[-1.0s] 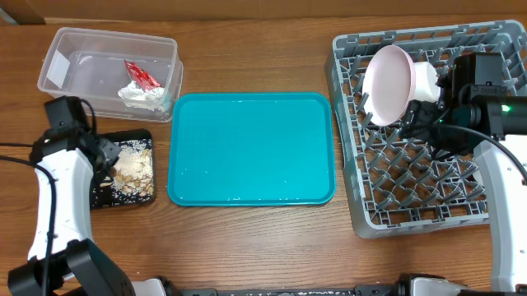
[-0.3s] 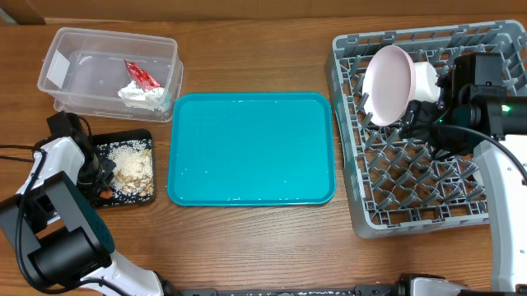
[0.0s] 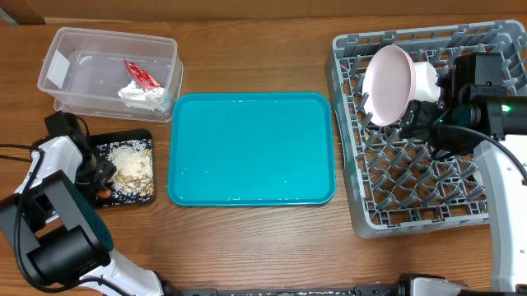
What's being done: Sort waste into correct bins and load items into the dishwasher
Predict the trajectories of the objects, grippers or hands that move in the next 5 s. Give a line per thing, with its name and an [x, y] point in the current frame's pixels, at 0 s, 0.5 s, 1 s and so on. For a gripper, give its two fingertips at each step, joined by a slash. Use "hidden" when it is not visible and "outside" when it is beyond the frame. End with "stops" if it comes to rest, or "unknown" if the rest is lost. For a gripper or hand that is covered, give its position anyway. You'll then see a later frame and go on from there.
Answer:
robot's left gripper: [90, 201]/[105, 182] [80, 160]/[100, 136] [150, 179]/[190, 166] [150, 190]/[193, 180] [129, 195]/[178, 189] [129, 221]/[179, 214] stops
robot's right gripper: [402, 126]/[438, 136] [400, 121]/[439, 132] [358, 125]/[395, 128] [366, 146]/[406, 151] [388, 159]/[435, 157] [391, 163]/[439, 162] [391, 164]/[439, 163] [398, 164]/[450, 155] [380, 165]/[426, 158] [378, 168]/[423, 162] [379, 168]/[423, 162]

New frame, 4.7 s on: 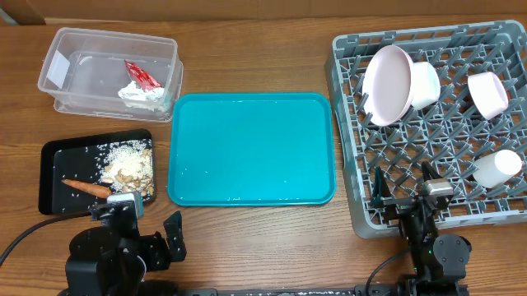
robot's left gripper: [130, 221]/[179, 215] [130, 221]/[179, 215] [126, 196]/[176, 192] [133, 163]/[181, 163] [151, 173]/[195, 176] stops

